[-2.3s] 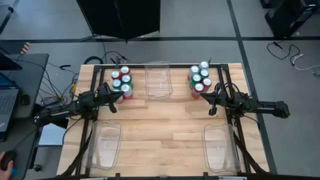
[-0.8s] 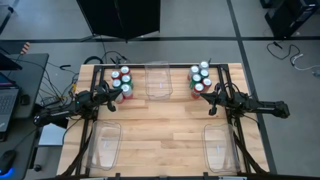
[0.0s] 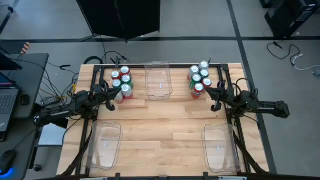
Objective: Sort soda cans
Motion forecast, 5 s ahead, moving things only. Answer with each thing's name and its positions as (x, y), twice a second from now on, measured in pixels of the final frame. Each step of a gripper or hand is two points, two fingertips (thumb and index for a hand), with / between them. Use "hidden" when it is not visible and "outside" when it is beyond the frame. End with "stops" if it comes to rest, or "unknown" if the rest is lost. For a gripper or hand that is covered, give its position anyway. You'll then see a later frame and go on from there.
green soda can: (203, 77) (203, 77) (203, 77) (203, 77) (203, 77) (203, 77) (203, 77) (203, 77) (205, 70) (190, 62) (172, 69)
robot's right gripper: (205, 88)/(205, 88) (202, 84)/(203, 82) (199, 77)/(203, 74) (198, 72)/(206, 69) (199, 75)/(207, 72) (201, 74)/(210, 71) (199, 76)/(208, 73) (201, 76)/(208, 72) (205, 69)/(213, 64) (189, 63)/(197, 57) (171, 71)/(177, 64)

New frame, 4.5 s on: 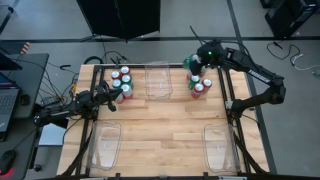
green soda can: (190, 62) (172, 69) (186, 96) (200, 123) (209, 139) (211, 138) hidden hidden hidden hidden hidden
clear plastic tray: (221, 148) (221, 148) (221, 148) (221, 148) (221, 148) (221, 148) (215, 143) (204, 133) (200, 128) stops
robot's right gripper: (189, 63)/(197, 57) (171, 71)/(177, 64) (172, 97)/(175, 88) (199, 133)/(203, 123) (202, 136)/(208, 128) (206, 138)/(212, 129) (203, 127)/(208, 119) (187, 116)/(194, 108) (194, 116)/(201, 110) (193, 117)/(202, 110) (196, 115)/(204, 108)

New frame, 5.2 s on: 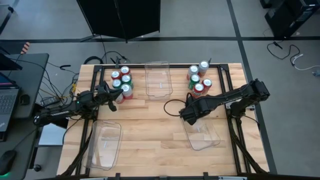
robot's right gripper: (193, 114)/(201, 106) (195, 114)/(203, 105) (192, 115)/(200, 106) (196, 112)/(203, 104) (192, 112)/(199, 103) (186, 93)/(193, 84) (191, 83)/(198, 75) (190, 82)/(196, 74) (186, 80)/(192, 73) (187, 82)/(193, 74) (191, 82)/(198, 75)

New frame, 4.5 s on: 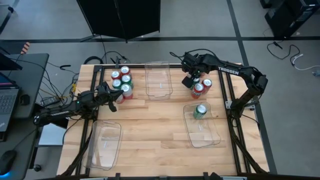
green soda can: (194, 82) (194, 82) (194, 82) (194, 82) (184, 87) (182, 96) hidden hidden hidden hidden hidden
clear plastic tray: (202, 125) (202, 125) (202, 125) (202, 125) (202, 125) (202, 125) (203, 125) (206, 124) (209, 124) (211, 123) (211, 122)
robot's right gripper: (187, 82)/(193, 74) (191, 82)/(198, 75) (190, 82)/(197, 76) (189, 84)/(195, 78) (181, 84)/(186, 77) (190, 112)/(195, 103) (198, 129)/(204, 120) (207, 124)/(215, 118) (207, 123)/(216, 118) (209, 123)/(219, 116) (210, 119)/(219, 111)

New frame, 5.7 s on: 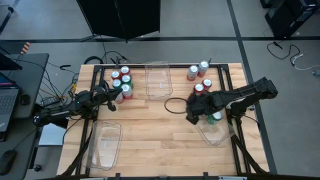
red soda can: (198, 91) hidden (198, 91) (195, 89) (188, 85) (181, 80) (171, 75) (165, 70) (167, 69) stops
hand on the right: outside outside outside outside outside outside outside (183, 172)/(187, 166) (185, 167)/(188, 161) (183, 165)/(188, 159) (182, 168)/(189, 161)
robot's left gripper: (123, 90)/(123, 90) (125, 90)/(125, 90) (130, 91)/(131, 91) stops
robot's right gripper: (190, 112)/(196, 102) (174, 93)/(176, 87) (190, 87)/(191, 84) (195, 92)/(198, 85) (197, 96)/(201, 86) (189, 89)/(192, 82) (167, 74)/(169, 66) (167, 72)/(168, 65) (169, 71)/(171, 65) (168, 72)/(171, 62) (168, 70)/(170, 60)

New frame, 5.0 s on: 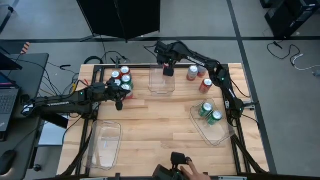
red soda can: (206, 86) (206, 86) (206, 86) (206, 86) (206, 86) (205, 86) (200, 83) (180, 75) (167, 75) stops
robot's right gripper: (168, 70)/(170, 60) (176, 63)/(178, 58) (185, 64)/(185, 64) (196, 81)/(196, 80) (201, 87)/(206, 82) (202, 86)/(212, 78) (198, 87)/(203, 82) (178, 74)/(183, 67) (168, 75)/(171, 67) (168, 76)/(171, 69) (168, 77)/(171, 70)

